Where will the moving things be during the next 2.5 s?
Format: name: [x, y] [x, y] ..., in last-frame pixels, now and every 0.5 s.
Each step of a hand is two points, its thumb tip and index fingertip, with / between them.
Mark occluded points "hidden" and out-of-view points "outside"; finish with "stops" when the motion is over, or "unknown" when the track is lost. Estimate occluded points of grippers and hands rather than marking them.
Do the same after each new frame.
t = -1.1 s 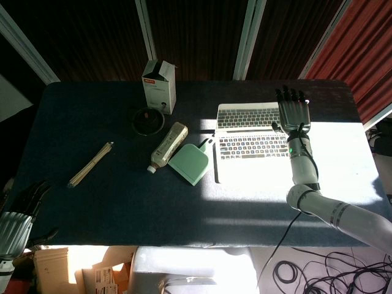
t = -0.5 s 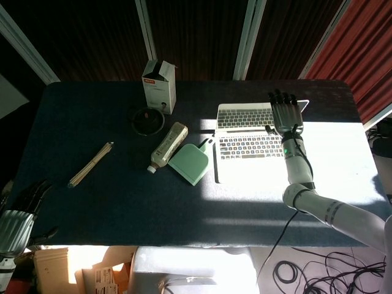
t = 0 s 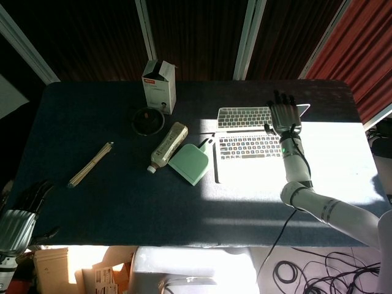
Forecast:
silver laptop: [257, 145] [257, 153] [258, 157] stops
right robot hand: [266, 124]/[269, 102] [268, 142]/[264, 122] [270, 171]/[259, 146] [269, 189]/[259, 161] [269, 195]/[262, 167] [272, 194]/[266, 166]

